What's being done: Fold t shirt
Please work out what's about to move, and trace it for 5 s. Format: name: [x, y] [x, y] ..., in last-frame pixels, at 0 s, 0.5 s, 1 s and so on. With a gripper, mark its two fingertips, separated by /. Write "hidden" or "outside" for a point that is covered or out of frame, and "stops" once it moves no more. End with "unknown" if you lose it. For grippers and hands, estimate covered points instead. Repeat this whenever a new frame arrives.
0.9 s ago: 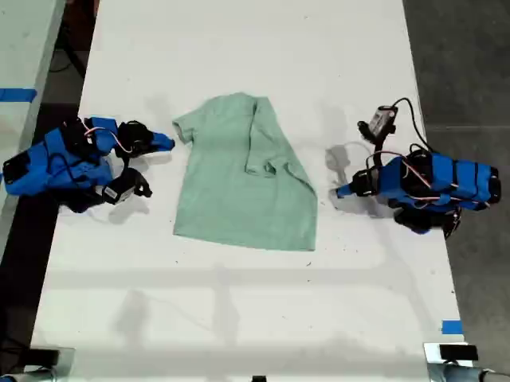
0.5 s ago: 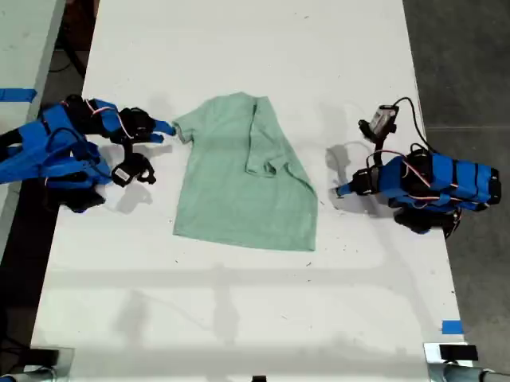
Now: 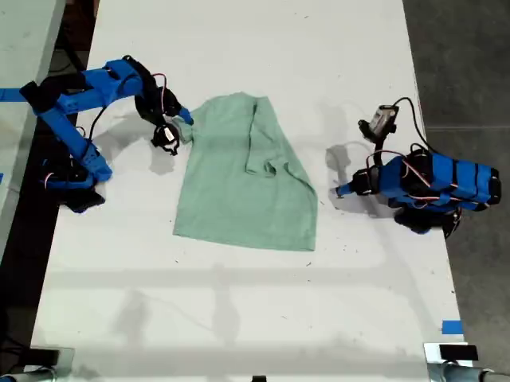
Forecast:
robot's left gripper: [176, 118]/[193, 114] [167, 116]/[167, 116] [231, 130]/[231, 130] [222, 130]/[235, 130] [184, 161]/[184, 161] [177, 162]/[177, 162] [173, 197]/[174, 197] [171, 202]/[172, 202] stops

